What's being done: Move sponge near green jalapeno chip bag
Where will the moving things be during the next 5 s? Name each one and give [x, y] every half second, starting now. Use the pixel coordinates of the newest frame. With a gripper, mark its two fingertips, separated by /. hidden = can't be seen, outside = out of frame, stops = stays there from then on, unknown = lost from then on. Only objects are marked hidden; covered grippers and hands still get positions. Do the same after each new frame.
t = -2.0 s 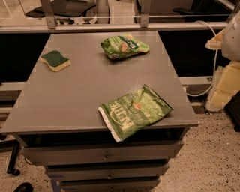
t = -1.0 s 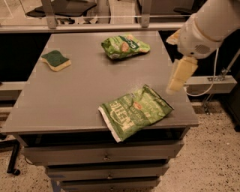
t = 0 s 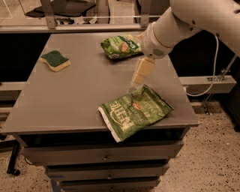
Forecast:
robot gripper with yellow fingers: [133, 85]/[135, 38] [121, 77]/[125, 32] [99, 65]/[105, 21] [77, 62]/[87, 22] [63, 66]/[75, 31] [57, 68]/[71, 36] [53, 71]/[68, 40] [51, 73]/[66, 45] [49, 74]/[63, 51] [51, 71]/[58, 56] [51, 71]/[58, 56]

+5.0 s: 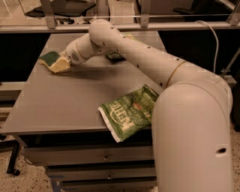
green and yellow sponge: [53, 61] [54, 57] [52, 52] [57, 53] [74, 61] [96, 69] [119, 75] [128, 77] [132, 79] stops
robot gripper with yellow fingers: [51, 71]/[58, 56] [53, 67]/[59, 52] [52, 63]/[58, 47] [58, 65]/[63, 48] [75, 73]/[79, 55] [95, 81]/[101, 63] [117, 87]/[124, 69] [126, 90]/[133, 71] [130, 91]/[137, 73] [125, 93]/[138, 69] [123, 96]/[144, 63]

